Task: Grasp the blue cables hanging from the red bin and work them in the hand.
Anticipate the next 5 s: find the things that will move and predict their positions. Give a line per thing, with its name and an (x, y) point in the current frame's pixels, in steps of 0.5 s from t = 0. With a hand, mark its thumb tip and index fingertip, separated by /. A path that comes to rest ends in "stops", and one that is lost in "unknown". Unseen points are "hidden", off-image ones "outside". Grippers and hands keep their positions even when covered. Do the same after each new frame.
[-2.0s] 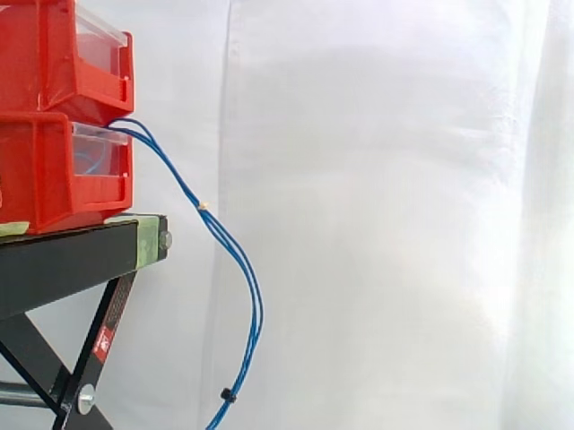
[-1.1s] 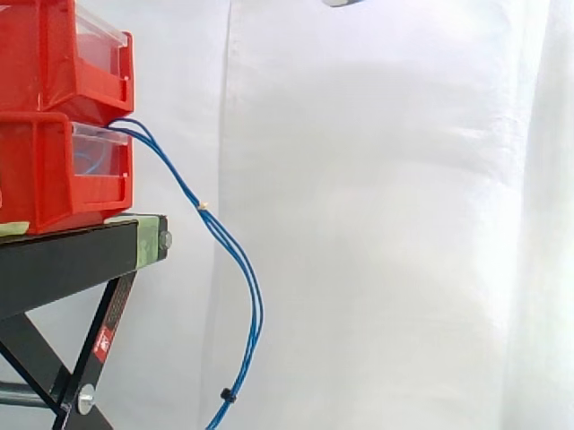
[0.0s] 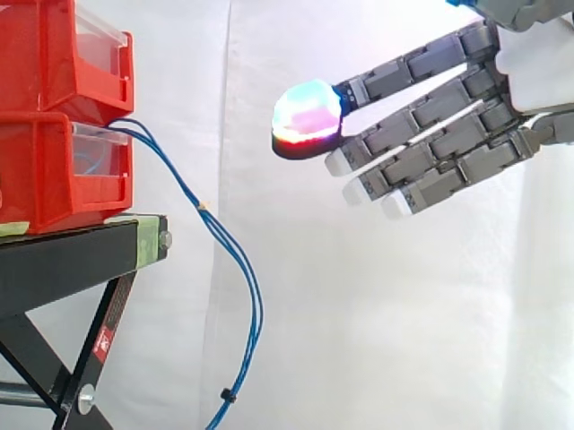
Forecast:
blue cable bundle: (240, 258) (240, 258) (240, 258) (240, 257) (235, 258) (229, 262) (226, 265) (233, 262) (237, 261) (239, 258) (227, 267)
five-fingered robot hand: (397, 0)/(278, 128) (374, 11)/(258, 154) (364, 27)/(254, 167) (327, 100)/(229, 225) (311, 78)/(208, 202) (316, 88)/(212, 208) (331, 142)/(232, 253) (325, 167)/(225, 267) (309, 174)/(207, 262) (285, 140)/(190, 227) (199, 191)/(108, 271)

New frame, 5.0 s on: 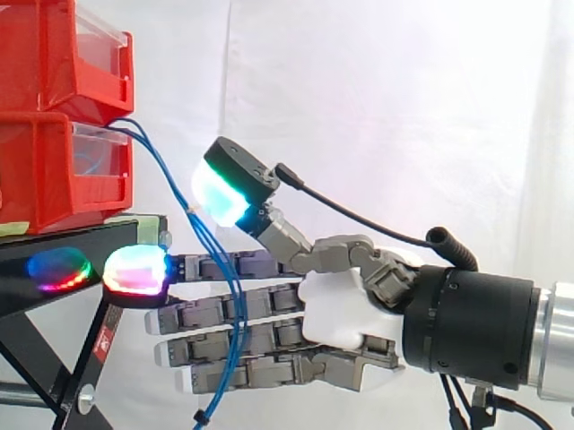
blue cable bundle: (227, 267) (225, 267) (222, 268) (229, 266) (242, 264) (255, 262) stops
five-fingered robot hand: (199, 191)/(108, 271) (193, 229)/(104, 322) (186, 266)/(101, 372) (178, 277)/(94, 390) (167, 271)/(85, 385) (157, 264)/(75, 380) (152, 262)/(73, 382) (150, 263)/(74, 389) (149, 263)/(75, 396) (147, 261)/(73, 394) (146, 260)/(72, 393)

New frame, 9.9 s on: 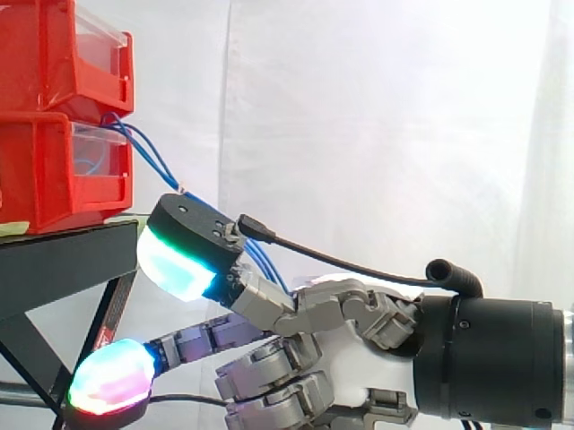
blue cable bundle: (257, 259) (257, 259) (257, 259) (257, 259) (257, 259) (257, 261) (265, 253) (274, 245) (303, 206) (329, 171) (348, 143)
five-fingered robot hand: (145, 256)/(74, 390) (145, 256)/(74, 390) (145, 256)/(74, 390) (145, 256)/(74, 390) (144, 259)/(75, 392) (144, 262)/(77, 395) (140, 232)/(83, 365) (135, 202)/(90, 334) (183, 124)/(141, 242) (219, 65)/(183, 171) (240, 32)/(209, 130)

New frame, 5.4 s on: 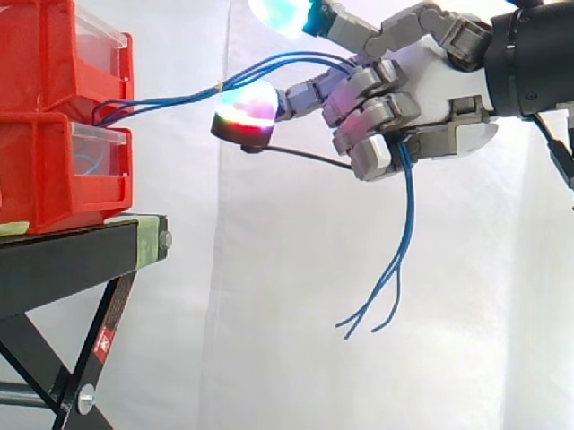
blue cable bundle: (363, 121) (357, 147) (350, 174) (356, 166) (334, 154) (328, 142) (343, 124) (334, 116) (334, 114) (335, 113) (335, 109)
five-fingered robot hand: (257, 6)/(231, 98) (233, 23)/(215, 115) (208, 40)/(200, 133) (199, 44)/(202, 122) (166, 42)/(178, 107) (148, 46)/(163, 87) (160, 43)/(176, 72) (145, 6)/(159, 57) (148, 15)/(164, 58) (151, 20)/(171, 60) (155, 17)/(174, 58)

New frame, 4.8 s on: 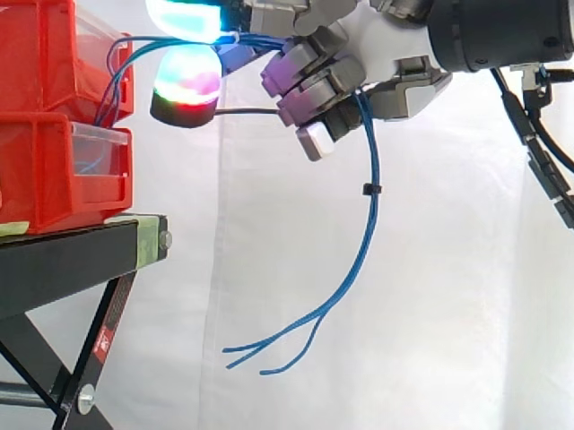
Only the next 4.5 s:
blue cable bundle: (337, 113) (332, 104) (328, 96) (325, 90) (324, 91) (320, 92) (307, 83) (308, 86) (305, 84) (303, 83)
five-fingered robot hand: (154, 20)/(175, 61) (156, 12)/(173, 54) (158, 5)/(171, 46) (158, 2)/(170, 42) (157, 4)/(170, 44) (148, 9)/(165, 42) (131, 0)/(145, 15) (130, 0)/(143, 16) (127, 0)/(141, 12) (126, 0)/(140, 9)

